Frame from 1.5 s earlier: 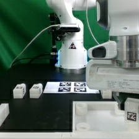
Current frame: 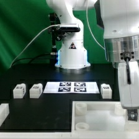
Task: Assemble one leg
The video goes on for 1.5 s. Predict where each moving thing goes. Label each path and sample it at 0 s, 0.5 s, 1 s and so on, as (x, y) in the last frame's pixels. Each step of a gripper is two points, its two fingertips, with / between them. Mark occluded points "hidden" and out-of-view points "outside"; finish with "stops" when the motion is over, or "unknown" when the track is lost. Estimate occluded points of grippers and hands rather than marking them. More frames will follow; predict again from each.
gripper: (132, 105)/(134, 117) (135, 98)/(138, 109) stops

